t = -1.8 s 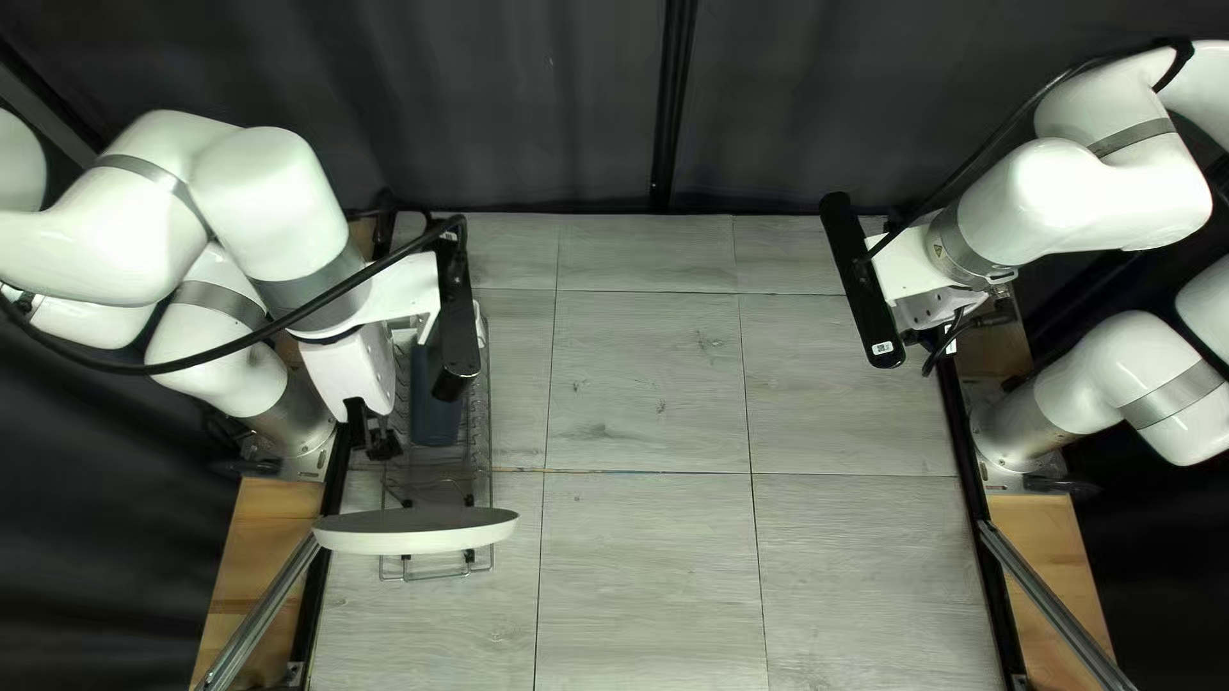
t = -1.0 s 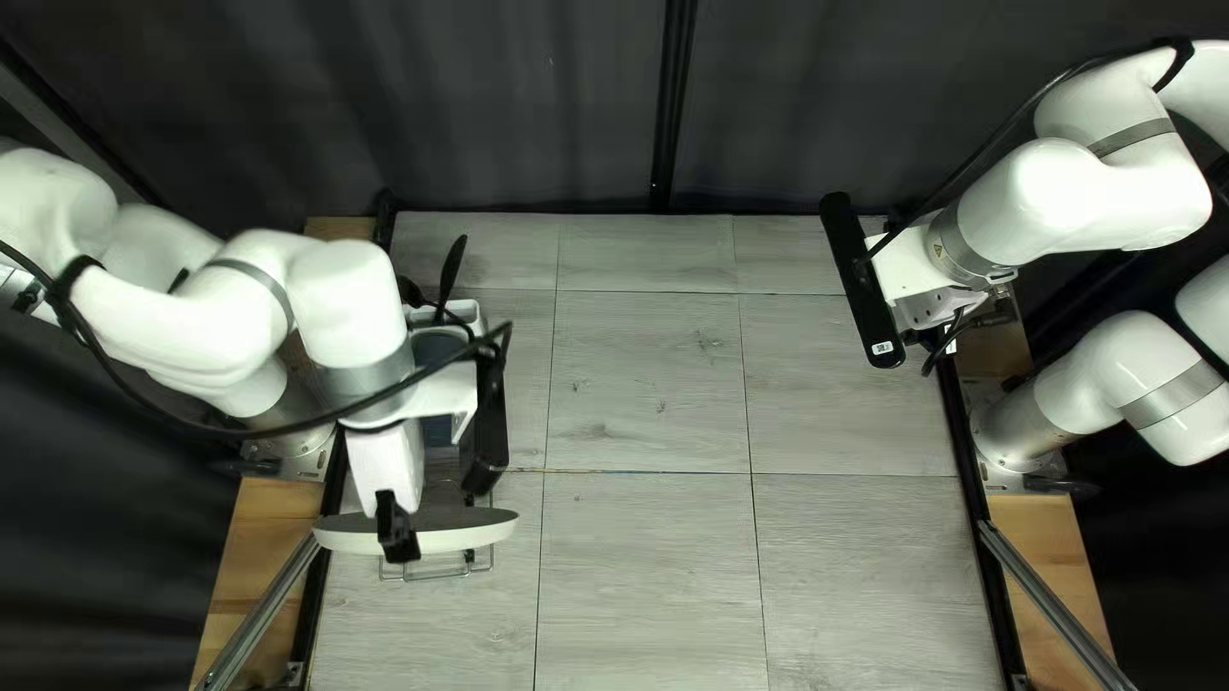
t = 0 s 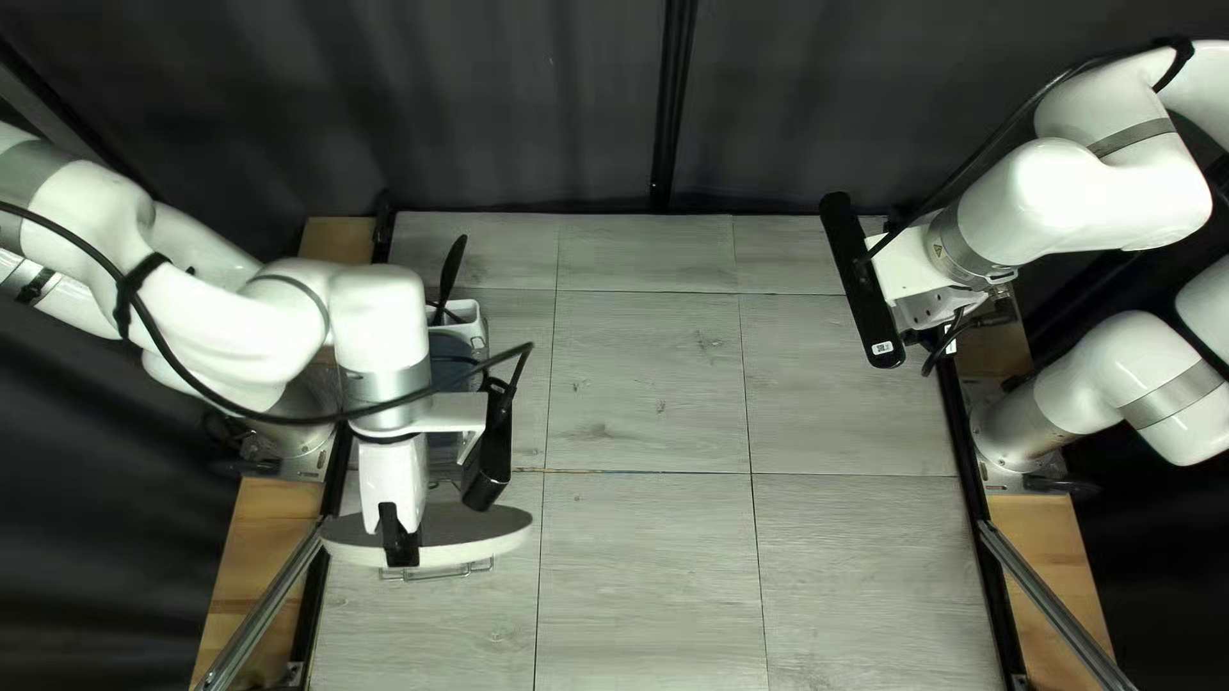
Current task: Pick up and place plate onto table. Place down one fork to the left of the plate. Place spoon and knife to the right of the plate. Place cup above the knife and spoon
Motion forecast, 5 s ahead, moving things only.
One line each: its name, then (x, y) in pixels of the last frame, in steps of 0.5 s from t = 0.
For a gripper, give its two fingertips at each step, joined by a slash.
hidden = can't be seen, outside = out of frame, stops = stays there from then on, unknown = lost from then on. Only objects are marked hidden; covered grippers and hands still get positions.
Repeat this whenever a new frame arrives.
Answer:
white plate: (426, 536) (435, 503) (451, 482) (468, 480) (501, 475) (579, 460) (621, 441) (662, 423) (683, 418) (688, 425) (693, 435)
robot's left gripper: (405, 557)/(405, 557) (391, 538)/(391, 538) (445, 535)/(445, 535) (446, 536)/(446, 536) (447, 536)/(447, 536) (585, 526)/(585, 526) (616, 508)/(616, 508) (625, 483)/(625, 483) (637, 477)/(637, 477) (656, 488)/(656, 488) (683, 505)/(683, 505)
robot's right gripper: (905, 335)/(879, 263) (905, 335)/(879, 263) (905, 335)/(879, 263) (906, 334)/(880, 263) (981, 283)/(954, 213) stops

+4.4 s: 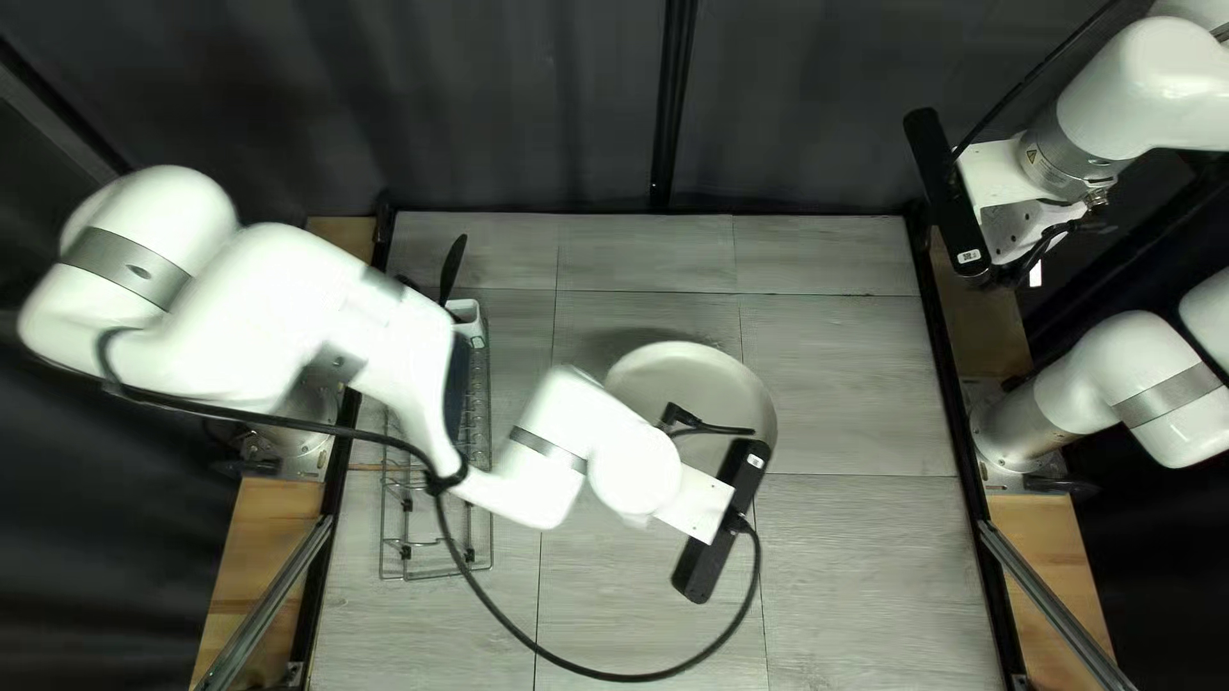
white plate: (688, 424) (693, 434) (698, 443) (703, 453) stops
robot's left gripper: (644, 482)/(644, 482) (682, 502)/(682, 502) (671, 512)/(671, 512) (674, 491)/(645, 548) (630, 467)/(604, 538) (614, 463)/(590, 538) (495, 314)/(478, 391) (477, 272)/(465, 347) (448, 183)/(451, 249) (455, 211)/(464, 268) (461, 230)/(459, 282)

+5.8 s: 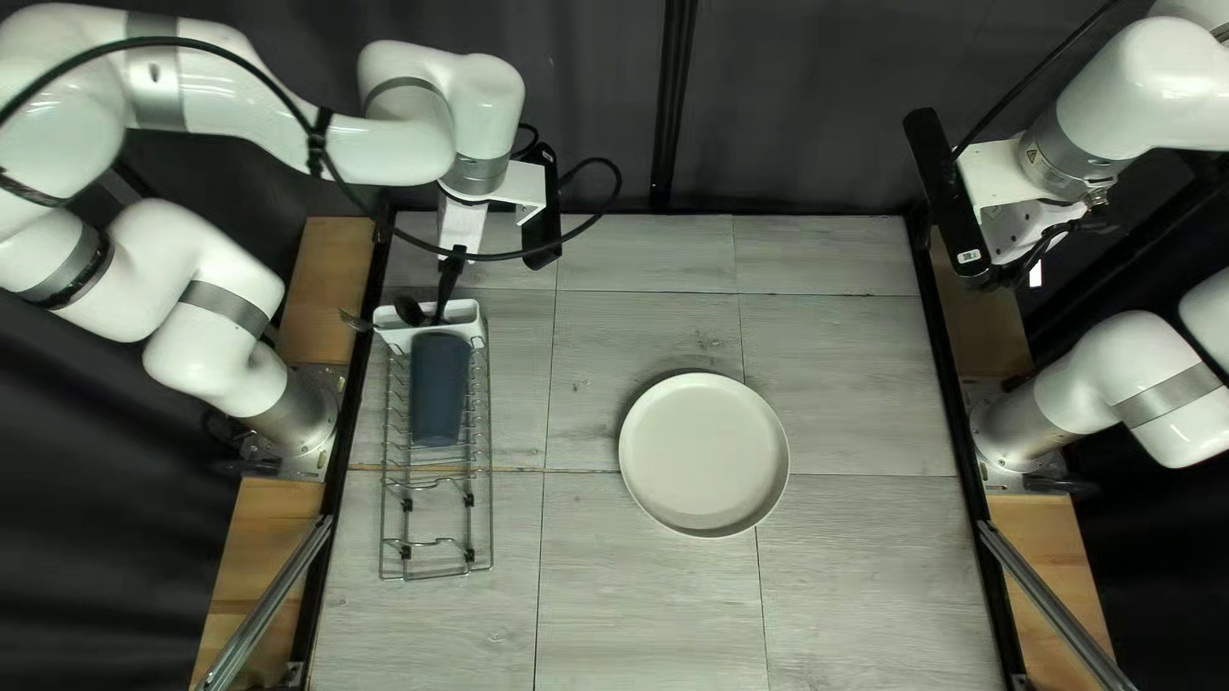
black knife: (446, 290) (434, 272) (470, 297) (506, 322) (541, 347) (566, 353) (591, 359) (615, 364) stops
robot's left gripper: (450, 265)/(450, 265) (431, 231)/(431, 231) (427, 202)/(427, 202) (468, 251)/(468, 251) (513, 296)/(513, 296) (541, 304)/(541, 304) (557, 326)/(557, 326) stops
robot's right gripper: (981, 283)/(955, 213) (981, 283)/(955, 213) (981, 283)/(955, 213) (981, 283)/(955, 213) (981, 283)/(955, 213) (981, 283)/(955, 213) (981, 283)/(955, 213) (981, 283)/(955, 213) (952, 309)/(949, 236) (904, 397)/(922, 320) (855, 419)/(877, 342)

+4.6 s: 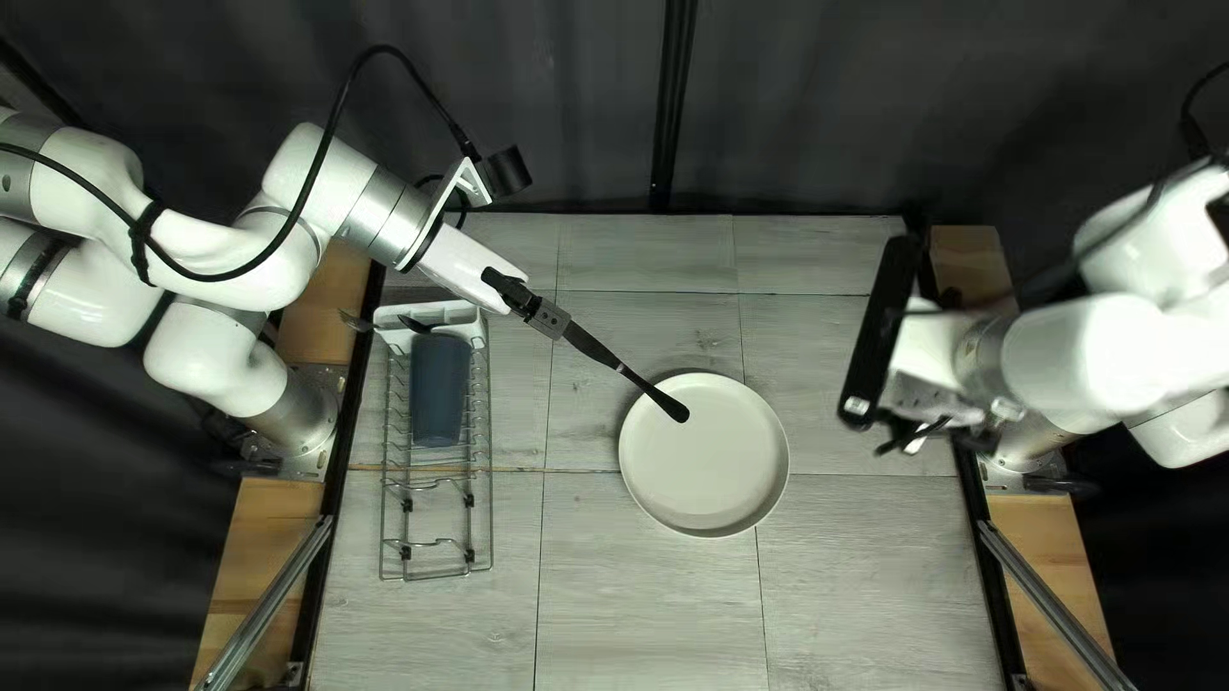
black knife: (616, 365) (616, 365) (616, 365) (616, 365) (616, 365) (616, 365) (621, 377) (645, 375) (737, 379) (768, 374) (784, 367)
robot's right gripper: (879, 412)/(901, 335) (855, 419)/(877, 342) (831, 446)/(862, 364) (724, 457)/(757, 380) (657, 452)/(690, 381) (650, 401)/(650, 401) (651, 400)/(651, 400) (675, 395)/(675, 395) (788, 405)/(788, 405) (805, 410)/(805, 410) (826, 410)/(826, 410)

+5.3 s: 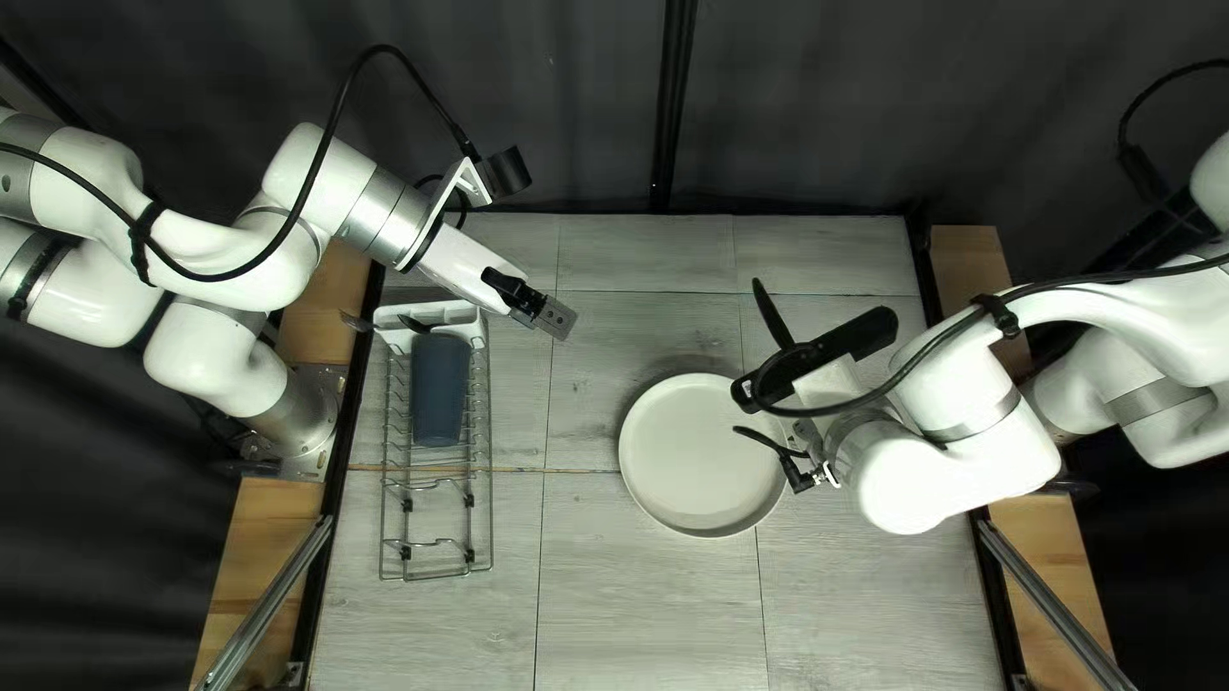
black knife: (793, 363) (823, 399) (826, 433) (827, 442) (819, 444) (805, 445) stops
robot's left gripper: (535, 317)/(563, 325) (535, 317)/(563, 325) (535, 317)/(563, 325) (535, 317)/(563, 325) (535, 317)/(563, 325) (535, 317)/(563, 325) (535, 317)/(563, 325) (535, 317)/(563, 325) (535, 317)/(563, 325) (514, 266)/(538, 303) (490, 243)/(514, 291)
robot's right gripper: (824, 410)/(824, 410) (837, 442)/(837, 442) (828, 476)/(828, 476) (831, 480)/(831, 480) (794, 477)/(857, 477) (803, 462)/(869, 461) (840, 458)/(906, 428) (852, 456)/(905, 408) (928, 376)/(952, 304) stops

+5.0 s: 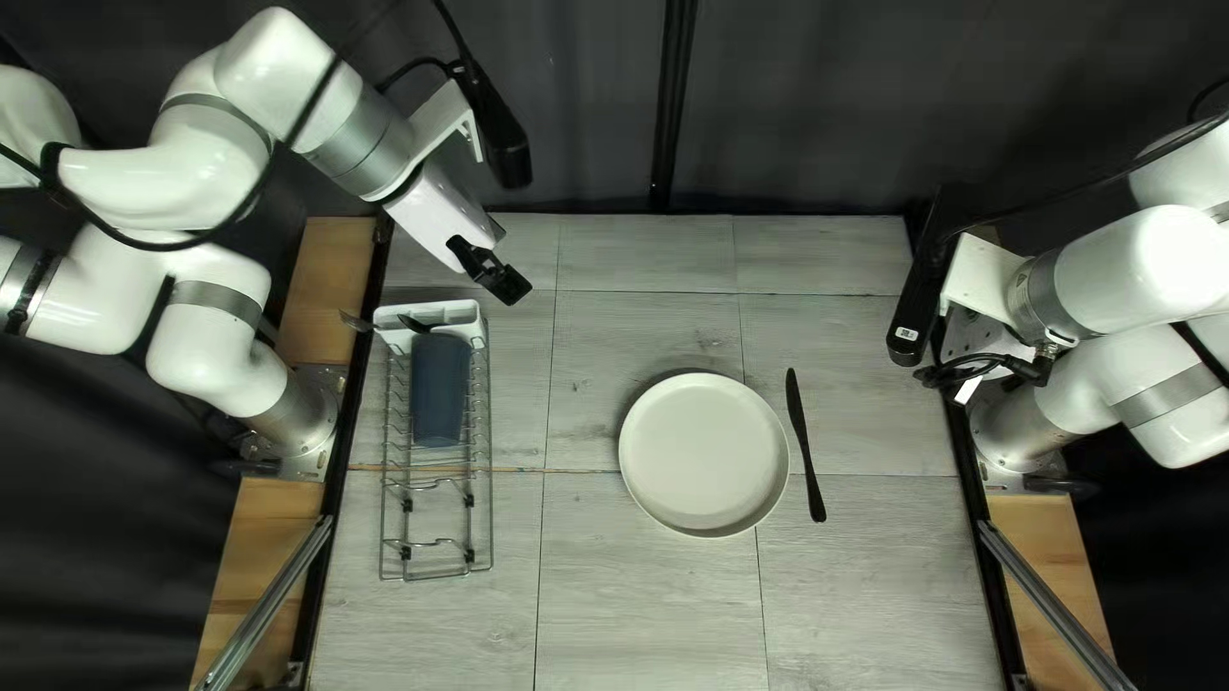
black spoon: (423, 326) (423, 326) (423, 326) (423, 326) hidden hidden hidden hidden hidden (449, 279) (548, 302)
robot's left gripper: (491, 241)/(514, 291) (423, 228)/(455, 285) (410, 234)/(430, 292) (450, 256)/(447, 325) (454, 256)/(433, 325) (446, 273)/(417, 338) (431, 281)/(400, 340) (410, 326)/(410, 327) (405, 318)/(405, 318) (404, 285)/(404, 285) (482, 295)/(482, 295)

